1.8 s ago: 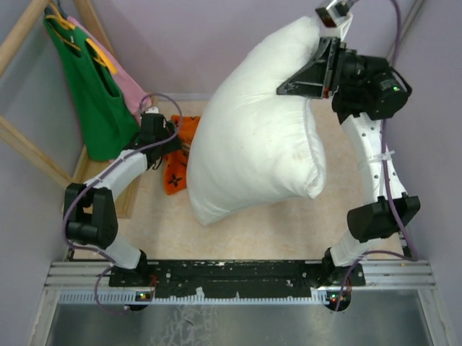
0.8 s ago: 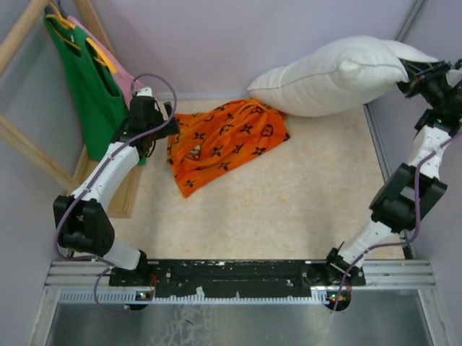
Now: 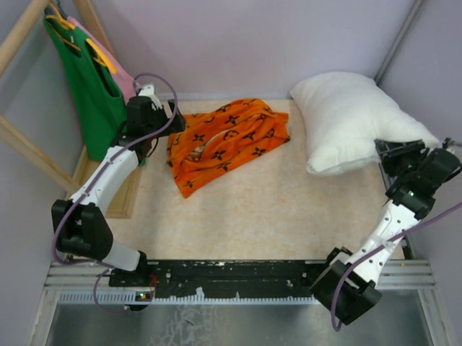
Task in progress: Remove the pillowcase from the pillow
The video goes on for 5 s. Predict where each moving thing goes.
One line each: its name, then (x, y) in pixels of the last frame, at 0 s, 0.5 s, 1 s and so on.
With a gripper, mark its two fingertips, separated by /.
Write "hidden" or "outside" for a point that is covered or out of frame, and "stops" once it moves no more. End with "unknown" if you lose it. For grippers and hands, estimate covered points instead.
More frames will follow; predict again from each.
white pillow: (352, 122) (349, 141) (355, 148) (361, 151) (368, 155) stops
orange patterned pillowcase: (222, 142) (222, 142) (222, 142) (222, 142) (222, 143) (218, 152) (218, 165) (228, 166) stops
robot's left gripper: (162, 125)/(184, 120) (167, 125)/(189, 121) (176, 125)/(198, 121) (189, 105)/(211, 105) (215, 118)/(233, 123) (206, 141)/(206, 141) (192, 173)/(192, 173) (199, 157)/(222, 154) (201, 120)/(213, 124) (217, 125)/(224, 131) (225, 132)/(228, 133)
robot's right gripper: (378, 141)/(379, 145) (402, 129)/(413, 159) (281, 120)/(300, 132) (307, 154)/(322, 170) (244, 149)/(262, 158) (239, 148)/(240, 149) (275, 127)/(275, 128) (242, 122)/(262, 123) (266, 183)/(282, 190) (261, 184)/(272, 193) (255, 182)/(257, 184)

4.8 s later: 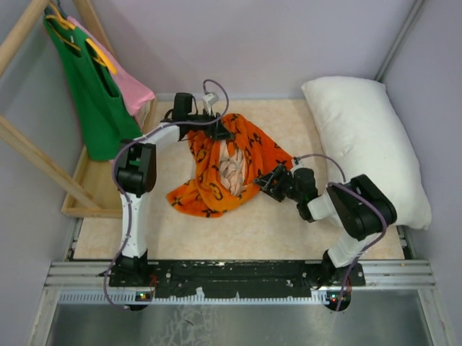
orange patterned pillowcase: (228, 167) (229, 165) (230, 154) (234, 125) (234, 182) (237, 190) stops
robot's left gripper: (226, 130)/(232, 136) (191, 131)/(191, 131) (157, 102)/(157, 102) (151, 51)/(151, 51) (152, 170)/(173, 164) (162, 170)/(184, 165) (164, 177)/(185, 172) (166, 179)/(187, 175) (165, 187)/(184, 180) (174, 198)/(184, 195) (176, 195)/(183, 192)
robot's right gripper: (254, 181)/(262, 188) (292, 154)/(293, 155) (300, 140)/(300, 140) (312, 72)/(312, 72) (288, 187)/(305, 193) (295, 178)/(314, 189) (298, 198)/(310, 206) (299, 198)/(301, 199) (309, 179)/(309, 179) (308, 182)/(308, 183) (306, 186)/(307, 186)

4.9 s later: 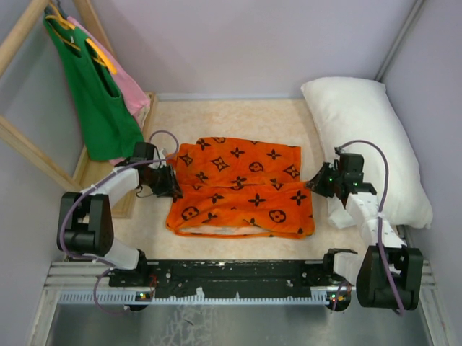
orange patterned pillowcase: (240, 189) (240, 189) (240, 189) (235, 155) (230, 103) (231, 201) (238, 210) (237, 189) (245, 163) (246, 127) (249, 151)
robot's left gripper: (176, 195)/(183, 193) (182, 193)/(193, 192) (183, 192)/(183, 192) (163, 126)/(163, 126) (122, 31)/(122, 31) outside outside (129, 39)/(129, 39) (174, 81)/(174, 81) (165, 55)/(165, 55) (172, 112)/(172, 112)
robot's right gripper: (307, 186)/(307, 186) (305, 186)/(305, 187) (303, 188)/(304, 188) (308, 147)/(308, 147) (338, 23)/(338, 24) outside outside (340, 34)/(340, 34) (316, 55)/(316, 55) (317, 60)/(317, 60) (324, 98)/(324, 98)

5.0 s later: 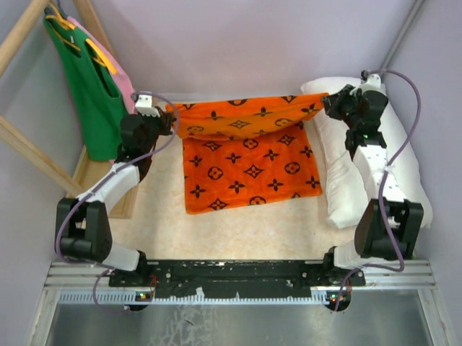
orange patterned pillowcase: (249, 151) (248, 157) (247, 163) (247, 167) (246, 169) (245, 171) (244, 173) (244, 173) (242, 172) (227, 173) (227, 173)
robot's left gripper: (172, 113)/(172, 113) (183, 167)/(183, 167) (178, 169)/(178, 169) (174, 194)/(191, 191) (182, 159)/(200, 157) (200, 204)/(218, 207) (214, 221)/(232, 224) (204, 200)/(220, 197) (194, 199)/(211, 192) (174, 176)/(195, 170) (165, 143)/(185, 138)
robot's right gripper: (324, 98)/(324, 99) (309, 166)/(309, 166) (320, 159)/(320, 160) (314, 169)/(327, 180) (262, 151)/(283, 151) (263, 193)/(282, 189) (262, 198)/(282, 196) (261, 202)/(263, 201) (263, 170)/(277, 172) (279, 122)/(294, 127) (287, 131)/(300, 134)

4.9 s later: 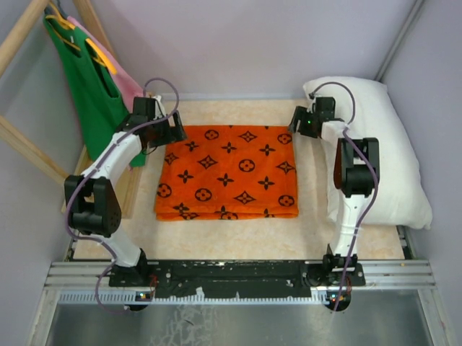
orange patterned pillowcase: (227, 173) (227, 173) (227, 173) (227, 173) (227, 173) (232, 161) (229, 141) (235, 139) (246, 126) (246, 134) (248, 143)
robot's left gripper: (166, 143)/(186, 138) (160, 133)/(180, 130) (161, 134)/(178, 132) (163, 136)/(175, 134) (171, 133)/(175, 132) (175, 123)/(175, 123) (171, 85)/(171, 85) (172, 101)/(172, 101) (176, 91)/(176, 91) (178, 101)/(178, 101) (180, 126)/(180, 126)
robot's right gripper: (287, 131)/(300, 134) (288, 132)/(297, 133) (285, 131)/(293, 131) (283, 133)/(288, 132) (281, 134)/(281, 134) (287, 118)/(287, 118) (294, 106)/(294, 106) (309, 107)/(309, 107) (313, 80)/(314, 80) (309, 111)/(309, 111) (315, 116)/(315, 116)

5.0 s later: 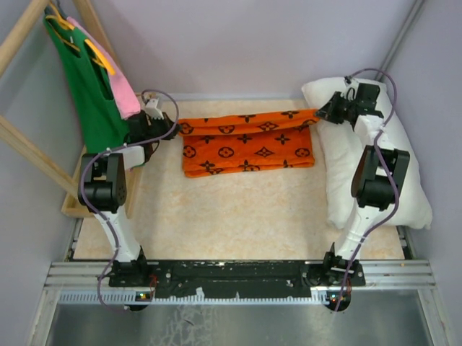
orange patterned pillowcase: (248, 143) (249, 146) (250, 149) (250, 151) (248, 155) (245, 159) (241, 159) (240, 160) (240, 160) (240, 160) (226, 160)
robot's left gripper: (181, 126)/(181, 126) (184, 134)/(184, 134) (182, 154)/(190, 153) (194, 116)/(211, 119) (189, 169)/(204, 170) (189, 157)/(206, 155) (179, 171)/(192, 165) (157, 171)/(170, 159) (171, 181)/(182, 169) (185, 177)/(194, 167) (174, 174)/(174, 174)
robot's right gripper: (315, 115)/(315, 115) (316, 130)/(316, 130) (315, 130)/(324, 138) (279, 111)/(296, 113) (276, 163)/(291, 165) (284, 139)/(291, 142) (289, 169)/(290, 170) (269, 155)/(280, 160) (265, 157)/(279, 161) stops

